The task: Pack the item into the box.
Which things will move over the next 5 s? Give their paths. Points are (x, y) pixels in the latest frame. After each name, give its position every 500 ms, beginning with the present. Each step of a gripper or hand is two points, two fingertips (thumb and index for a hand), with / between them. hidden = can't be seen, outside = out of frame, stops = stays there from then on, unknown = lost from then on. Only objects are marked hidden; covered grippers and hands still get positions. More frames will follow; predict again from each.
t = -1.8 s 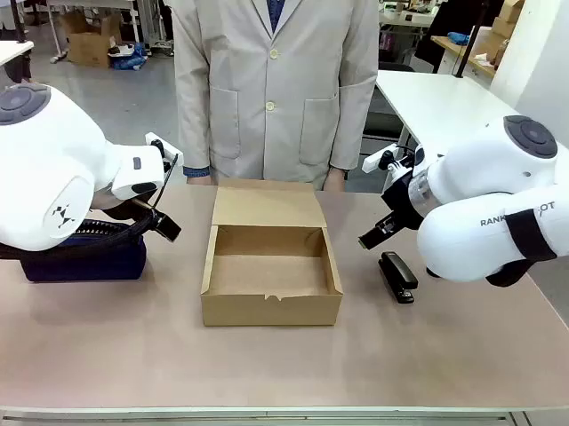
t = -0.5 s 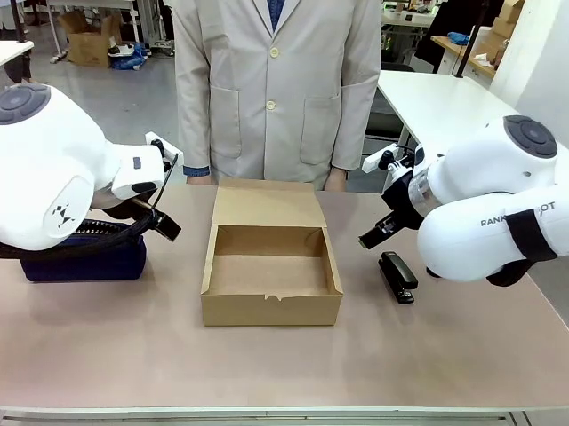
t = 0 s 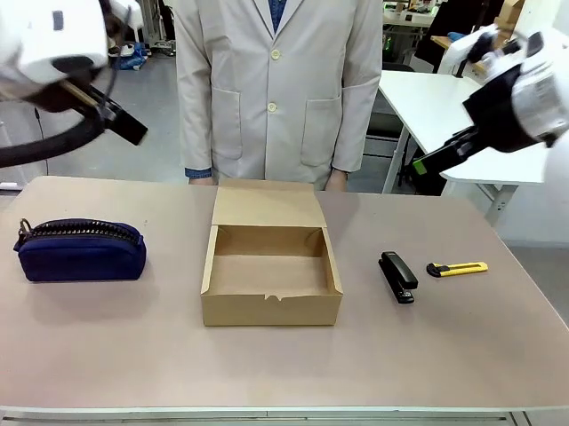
hand on the right: (325, 193)/(332, 206) (327, 194)/(333, 207) (328, 195)/(334, 208) (347, 195)/(364, 214) (358, 203)/(384, 228) (359, 210)/(386, 237) stops
robot's left gripper: (141, 138)/(97, 105) (129, 166)/(89, 150) outside outside outside stops
robot's right gripper: (455, 144)/(418, 166) (479, 167)/(446, 169) outside outside outside outside (520, 223)/(500, 188) (428, 254)/(390, 242) (433, 263)/(392, 257) (426, 268)/(386, 265) (420, 271)/(381, 269)

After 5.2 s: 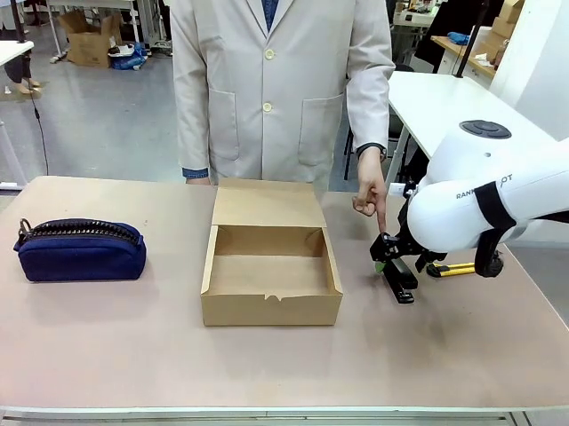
black stapler: (398, 277) (398, 277) (401, 277) (420, 274) (462, 257) (455, 229) (352, 226) (241, 260) (272, 267) (277, 268) (279, 273)
hand on the left: (210, 199)/(203, 210) (210, 199)/(203, 210) (210, 199)/(203, 211) (210, 200)/(203, 212) (209, 201)/(202, 213) outside outside outside outside outside (225, 200)/(218, 211)
hand on the right: (357, 209)/(383, 234) (357, 209)/(382, 234) (357, 209)/(382, 235) (352, 202)/(373, 225) (331, 190)/(342, 206) (309, 188)/(316, 200) (307, 188)/(314, 201) outside outside outside outside
robot's right gripper: (412, 272)/(385, 271) (404, 274)/(393, 274) (405, 275)/(392, 275) (414, 277)/(400, 277) (484, 236)/(467, 236) (481, 230)/(464, 229) (320, 206)/(309, 214) (229, 260)/(227, 274) (266, 263)/(267, 274) (271, 263)/(271, 275) (273, 271)/(272, 283)

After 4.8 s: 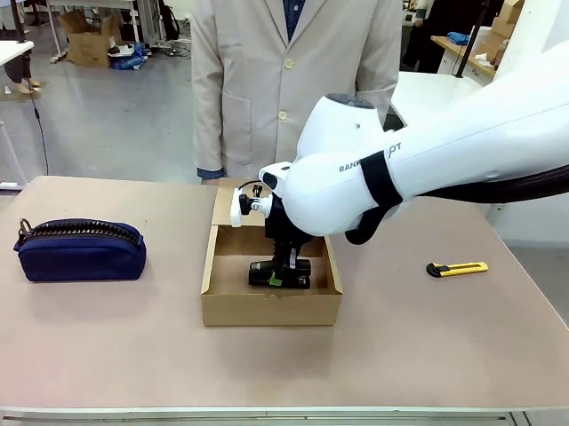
hand on the left: (225, 200)/(218, 211) outside outside outside outside outside outside (218, 201)/(211, 212) (217, 200)/(210, 211) (223, 178)/(218, 189) outside
hand on the right: outside outside outside outside outside (328, 194)/(334, 206) (326, 194)/(332, 205) (324, 193)/(330, 205) (322, 193)/(328, 204) (322, 178)/(326, 189) outside
robot's right gripper: (274, 272)/(273, 283) (274, 269)/(273, 280) (276, 256)/(274, 282) (275, 250)/(273, 283) (277, 222)/(272, 256) (349, 177)/(327, 188) (468, 197)/(462, 163) (508, 182)/(517, 134) (510, 184)/(523, 133) stops

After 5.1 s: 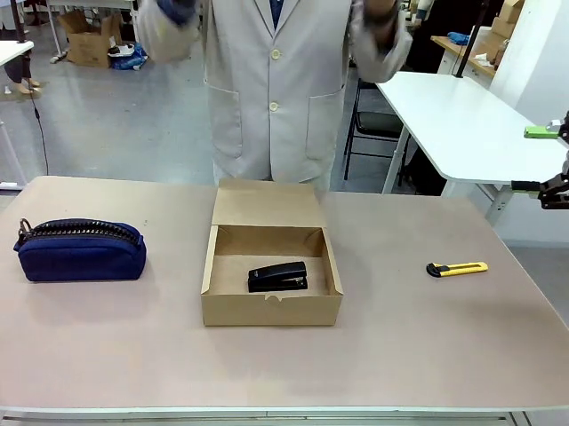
hand on the left: outside (257, 218)/(238, 241) (259, 215)/(240, 239) (264, 202)/(248, 223) (242, 190)/(232, 206) (210, 188)/(204, 197) (216, 193)/(208, 203) (214, 193)/(206, 203) (213, 192)/(206, 203) (209, 189)/(202, 200) (205, 187)/(198, 198)
hand on the right: outside (278, 218)/(298, 244) (277, 215)/(297, 242) (277, 201)/(292, 227) (306, 191)/(315, 208) (344, 187)/(350, 195) (346, 181)/(350, 191) (345, 180)/(351, 190) (347, 179)/(352, 189) stops
robot's left gripper: outside outside outside (61, 171)/(47, 212) (118, 189)/(99, 228) (190, 181)/(174, 215) (207, 186)/(191, 215) (212, 186)/(199, 215) (226, 193)/(217, 222) (230, 199)/(224, 222) (231, 201)/(227, 219)
robot's right gripper: (512, 185)/(524, 134) (512, 185)/(524, 134) (512, 185)/(524, 134) (422, 194)/(422, 148) (382, 198)/(378, 155) (356, 212)/(345, 176) (344, 220)/(330, 188) (332, 229)/(319, 198) (315, 227)/(307, 195) (312, 226)/(306, 198) (308, 223)/(304, 203)

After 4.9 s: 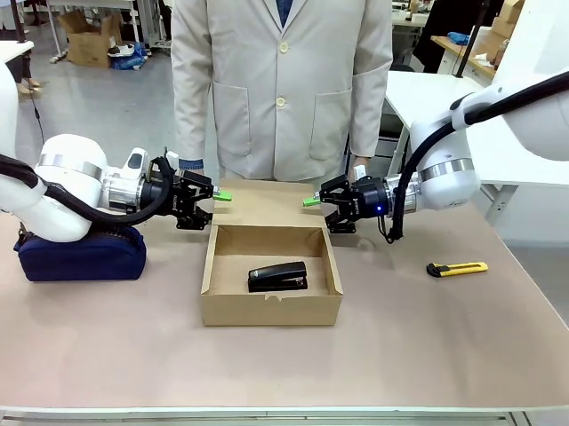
cardboard box with hinged lid: (271, 255) (271, 247) (272, 239) (272, 231) (271, 232) (271, 234) (271, 236) (271, 240) (272, 253) (272, 267) (272, 274)
hand on the left: (205, 187)/(198, 198) outside outside outside outside outside outside (211, 186)/(204, 195) (211, 185)/(205, 193) (212, 184)/(206, 188) (213, 182)/(207, 186)
robot's left gripper: (230, 200)/(225, 220) (231, 204)/(229, 216) (231, 197)/(229, 208) (234, 182)/(232, 193) (234, 186)/(232, 197) (236, 187)/(235, 193) (235, 185)/(235, 183) (235, 189)/(234, 188) (233, 199)/(237, 190) (224, 230)/(232, 217) (217, 246)/(231, 219)
robot's right gripper: (309, 223)/(304, 202) (306, 222)/(302, 203) (309, 214)/(306, 195) (316, 206)/(314, 188) (315, 210)/(313, 192) (314, 196)/(313, 183) (315, 192)/(316, 190) (315, 195)/(317, 193) (312, 199)/(318, 210) (315, 206)/(320, 223) (321, 219)/(329, 244)

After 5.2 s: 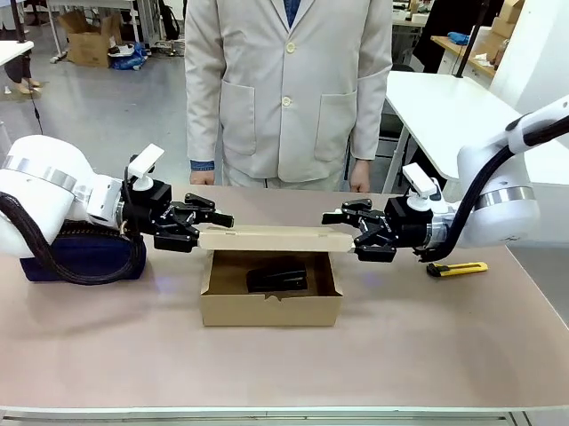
hand on the left: (213, 182)/(208, 185) (214, 181)/(209, 185) (213, 181)/(208, 185) (213, 180)/(208, 185) (203, 181)/(197, 185) (190, 184)/(185, 189) outside outside (188, 193)/(181, 201) (192, 193)/(185, 201) (203, 193)/(196, 202)
hand on the right: (350, 188)/(357, 193) (350, 188)/(357, 193) (349, 188)/(354, 193) (347, 188)/(352, 193) (337, 187)/(343, 192) (323, 187)/(330, 192) (318, 187)/(325, 192) (317, 188)/(324, 194) (317, 188)/(324, 194) (322, 188)/(328, 194) (333, 189)/(340, 196)
robot's left gripper: (218, 246)/(231, 221) (204, 245)/(219, 213) (170, 208)/(175, 175) (228, 221)/(229, 191) (228, 269)/(237, 239) (227, 262)/(236, 232) (220, 239)/(230, 204) (212, 244)/(223, 213) (78, 203)/(94, 208) (22, 212)/(39, 229) (25, 210)/(42, 226)
robot's right gripper: (323, 217)/(334, 246) (338, 217)/(352, 250) (374, 200)/(381, 225) (309, 208)/(313, 229) (305, 250)/(315, 276) (308, 253)/(320, 278) (341, 211)/(355, 234) (348, 214)/(360, 232) (475, 236)/(486, 219) (507, 243)/(519, 217) (510, 242)/(524, 216)

